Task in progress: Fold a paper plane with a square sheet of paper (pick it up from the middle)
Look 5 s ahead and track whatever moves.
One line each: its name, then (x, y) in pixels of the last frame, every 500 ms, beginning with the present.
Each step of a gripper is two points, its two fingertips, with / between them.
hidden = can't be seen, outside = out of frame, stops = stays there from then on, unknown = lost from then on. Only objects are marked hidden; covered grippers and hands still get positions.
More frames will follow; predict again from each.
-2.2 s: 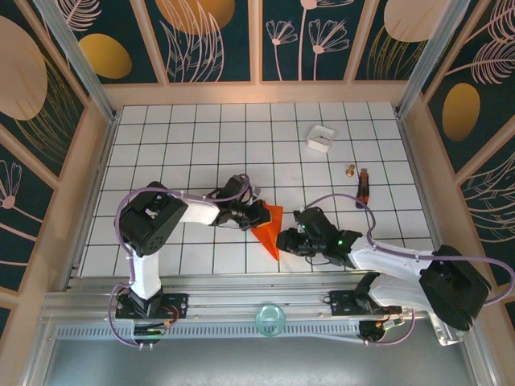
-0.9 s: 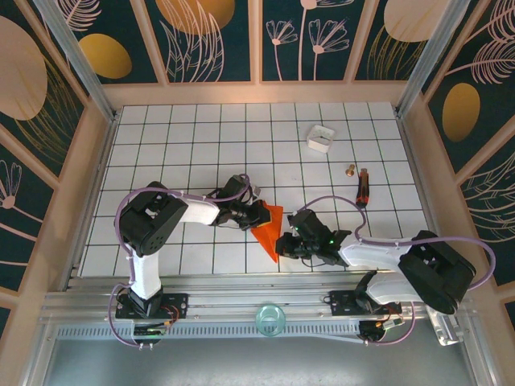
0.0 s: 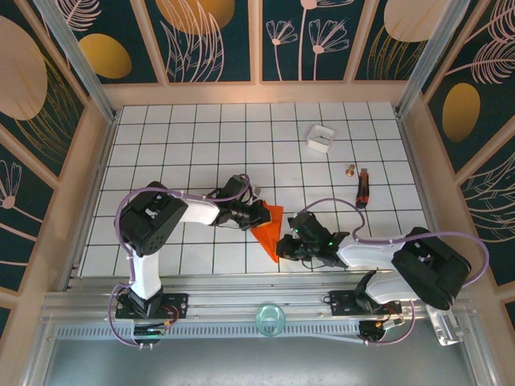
robot's left gripper: (270, 221)/(270, 220) (270, 221)/(270, 220) (270, 221)/(270, 220) (270, 220)/(270, 220) (270, 220)/(270, 220) (270, 221)/(270, 220) (270, 221)/(270, 220) (270, 221)/(270, 220) (270, 220)/(270, 220) (268, 210)/(268, 210) (268, 210)/(268, 210)
robot's right gripper: (277, 251)/(277, 251) (275, 247)/(276, 247) (276, 249)/(277, 249) (270, 245)/(270, 246) (272, 249)/(272, 249) (274, 252)/(274, 252) (273, 255)/(273, 255) (272, 259)/(272, 259) (277, 267)/(277, 267) (279, 241)/(279, 241) (270, 234)/(270, 234)

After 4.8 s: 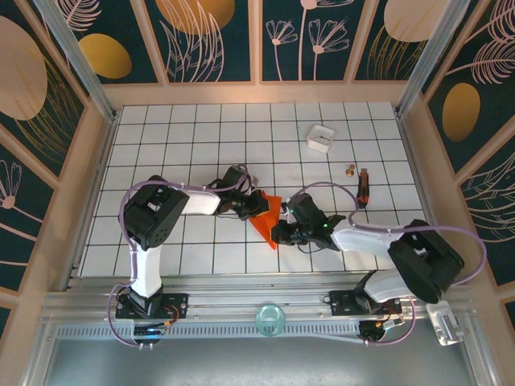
robot's left gripper: (268, 210)/(268, 210) (268, 210)/(268, 210) (268, 210)/(268, 210) (268, 210)/(268, 210) (268, 210)/(268, 210) (266, 206)/(269, 205) (266, 206)/(267, 205) (272, 230)/(272, 230) (272, 234)/(272, 234) (272, 235)/(272, 235) (269, 230)/(269, 230)

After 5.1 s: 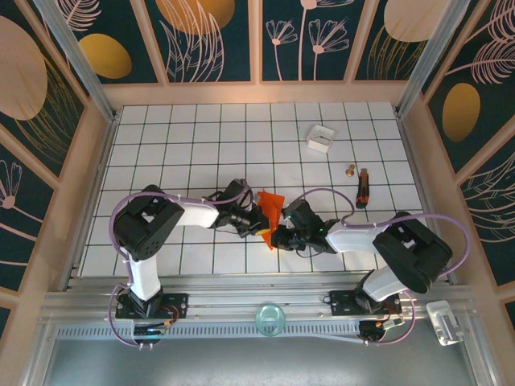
orange folded paper: (269, 216) (269, 216) (270, 216) (270, 216) (269, 217) (269, 220) (269, 220) (269, 220) (269, 220) (299, 193) (334, 174)
robot's left gripper: (269, 229)/(269, 228) (267, 217)/(267, 217) (267, 208)/(267, 207) (266, 198)/(267, 198) (262, 183)/(263, 183) (247, 186)/(251, 183) (253, 210)/(258, 206) (253, 212)/(258, 208) (253, 212)/(258, 208) (246, 201)/(251, 198) (226, 185)/(232, 180)
robot's right gripper: (274, 244)/(274, 244) (273, 244)/(273, 244) (273, 244)/(273, 244) (273, 244)/(273, 244) (273, 244)/(273, 244) (281, 232)/(284, 232) (279, 217)/(286, 218) (274, 213)/(280, 214) (273, 216)/(277, 216) (285, 199)/(285, 199) (323, 169)/(323, 169)

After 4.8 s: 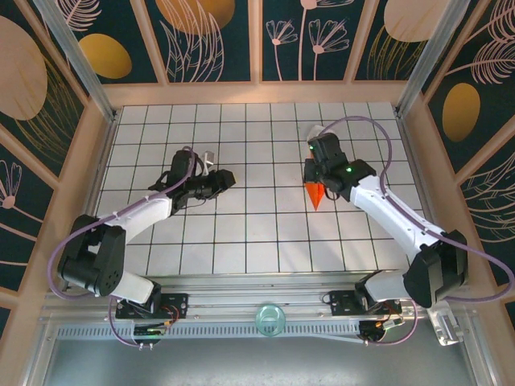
orange folded paper: (317, 178) (313, 185) (289, 200) (284, 205) (287, 202) (289, 205) (281, 210) (277, 211) stops
robot's left gripper: (230, 185)/(236, 180) (217, 186)/(223, 181) (206, 187)/(213, 182) (227, 199)/(234, 195) (277, 203)/(283, 201) (279, 204)/(279, 204) (265, 211)/(266, 212) (261, 211)/(265, 210) (270, 220)/(271, 220) (265, 220)/(265, 220) (264, 223)/(264, 223)
robot's right gripper: (315, 168)/(315, 168) (308, 183)/(308, 183) (275, 199)/(277, 198) (264, 193)/(271, 192) (299, 196)/(305, 197) (300, 197)/(305, 198) (293, 204)/(298, 205) (297, 206)/(303, 207) (299, 209)/(306, 210) (294, 214)/(301, 215) (287, 217)/(294, 220)

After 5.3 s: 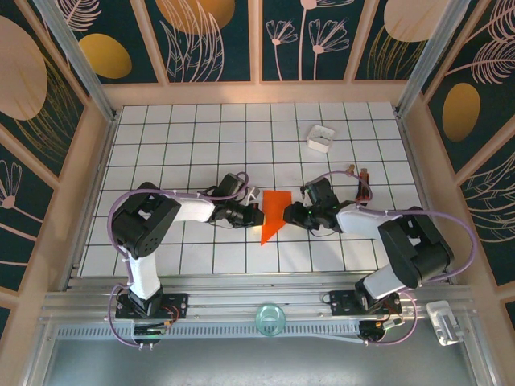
orange folded paper: (275, 212) (274, 212) (274, 212) (273, 211) (273, 211) (273, 211) (273, 211) (273, 213) (274, 216) (280, 219) (284, 222)
robot's left gripper: (264, 223)/(264, 223) (264, 223)/(264, 223) (267, 217)/(276, 220) (267, 225)/(278, 232) (270, 221)/(277, 225) (271, 219)/(278, 223) (271, 220)/(276, 223) (273, 221)/(274, 222) (271, 226)/(272, 226) (276, 225)/(276, 225) (278, 230)/(279, 230)
robot's right gripper: (285, 218)/(292, 220) (286, 217)/(286, 217) (285, 212)/(285, 212) (283, 212)/(283, 212) (282, 212)/(282, 212) (282, 212)/(282, 212) (279, 213)/(279, 213) (279, 213)/(279, 213) (283, 205)/(287, 209) (294, 200)/(299, 203) (297, 206)/(302, 209)

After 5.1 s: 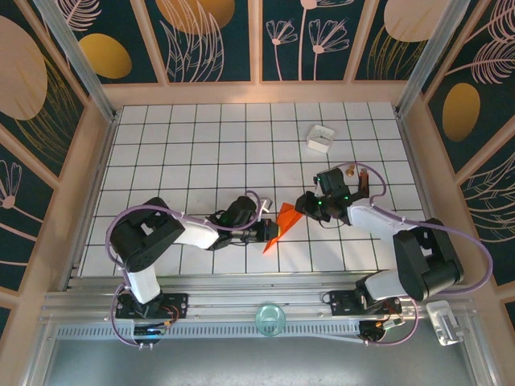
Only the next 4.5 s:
robot's right gripper: (297, 208)/(303, 210) (301, 209)/(306, 211) (303, 206)/(310, 209) (306, 205)/(313, 208) (307, 218)/(310, 219) (306, 218)/(307, 219) (305, 217)/(306, 218) (304, 217)/(307, 217) (300, 208)/(302, 209) (286, 217)/(286, 217)

